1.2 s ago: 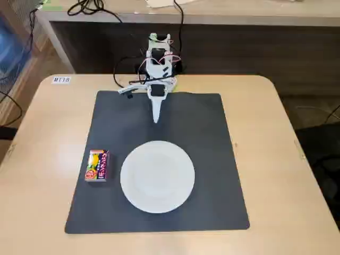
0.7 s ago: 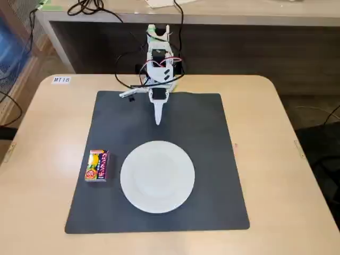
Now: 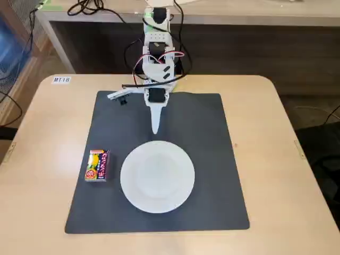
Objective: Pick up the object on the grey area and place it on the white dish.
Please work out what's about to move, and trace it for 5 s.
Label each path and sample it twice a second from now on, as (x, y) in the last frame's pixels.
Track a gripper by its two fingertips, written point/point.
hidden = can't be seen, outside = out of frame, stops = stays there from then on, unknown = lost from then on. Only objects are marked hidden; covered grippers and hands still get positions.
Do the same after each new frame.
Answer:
colorful candy box: (97, 166) (97, 166) (97, 166) (97, 166) (97, 166) (97, 166) (97, 166) (97, 166) (97, 166) (98, 166) (119, 168)
white robot gripper: (155, 133)/(155, 131) (134, 142)/(135, 141) (113, 151)/(116, 150) (103, 151)/(107, 150) (101, 143)/(105, 143) (91, 149)/(110, 147) (84, 159)/(112, 153) (81, 160)/(112, 154) (83, 161)/(113, 154) (89, 162)/(109, 158) (112, 167)/(125, 162)

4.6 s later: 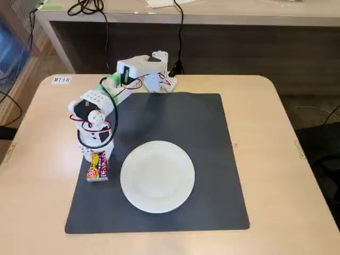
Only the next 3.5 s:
colorful candy box: (98, 166) (124, 169) (150, 172) (176, 174) (171, 172) stops
white robot gripper: (90, 162)/(108, 159) (117, 168)/(129, 162) (144, 173)/(150, 166) (172, 179)/(171, 169) (169, 159)/(169, 151) (167, 100)/(166, 99) (162, 88)/(162, 89) (159, 117)/(158, 116)

